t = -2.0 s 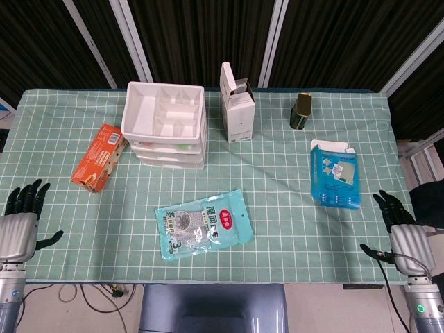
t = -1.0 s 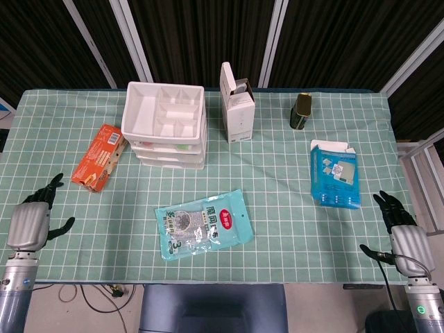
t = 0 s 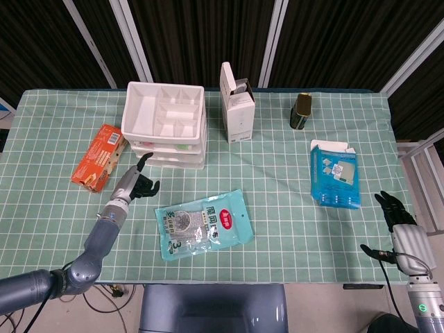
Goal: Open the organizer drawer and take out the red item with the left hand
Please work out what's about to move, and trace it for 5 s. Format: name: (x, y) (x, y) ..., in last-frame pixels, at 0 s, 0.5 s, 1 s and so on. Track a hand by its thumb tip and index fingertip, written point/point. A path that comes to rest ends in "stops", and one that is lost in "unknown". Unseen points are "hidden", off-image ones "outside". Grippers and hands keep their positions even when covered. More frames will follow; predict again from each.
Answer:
clear plastic drawer: (166, 130) (166, 130) (166, 130) (167, 129) (169, 129) (169, 133) (169, 138) stops
red bottle cap: (147, 144) (147, 144) (147, 144) (148, 144) (151, 144) (152, 148) (151, 150) (151, 151) (151, 151) hidden (152, 153)
left robot hand: (158, 182)/(153, 153) (170, 178)/(165, 151) (178, 174)/(174, 150) (180, 171)/(176, 149) (182, 171)/(181, 149) (182, 174)/(183, 154) (182, 180)/(183, 160) (176, 185)/(178, 163) (171, 180)/(177, 157) (163, 170)/(169, 150) (158, 171)/(163, 154)

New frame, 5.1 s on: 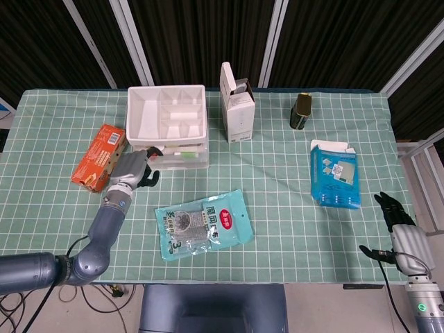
clear plastic drawer: (169, 139) (170, 146) (171, 154) (172, 162) (172, 166) stops
red bottle cap: (152, 153) (153, 161) (155, 171) (155, 180) (155, 183) stops
white bottle cap: (160, 146) (160, 154) (161, 163) (162, 171) stops
left robot hand: (157, 171)/(162, 155) (158, 177)/(164, 163) (162, 187)/(168, 173) (162, 195)/(169, 181) (161, 194)/(167, 178) (159, 184)/(164, 164) (151, 177)/(161, 157) (153, 182)/(165, 164) (148, 186)/(160, 169) stops

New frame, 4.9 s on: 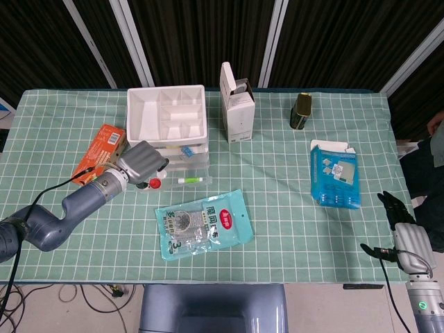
red bottle cap: (155, 183) (155, 183) (156, 185) (157, 184) (160, 183) (161, 181) (166, 169) (159, 203) (139, 225) (134, 233) (134, 235)
left robot hand: (147, 185)/(158, 171) (149, 186)/(160, 175) (151, 187)/(162, 177) (152, 187)/(162, 178) (155, 186)/(164, 178) (156, 183)/(164, 176) (160, 172)/(169, 164) (153, 205)/(161, 198) (132, 228)/(142, 220) (129, 237)/(137, 228) (124, 239)/(134, 227)

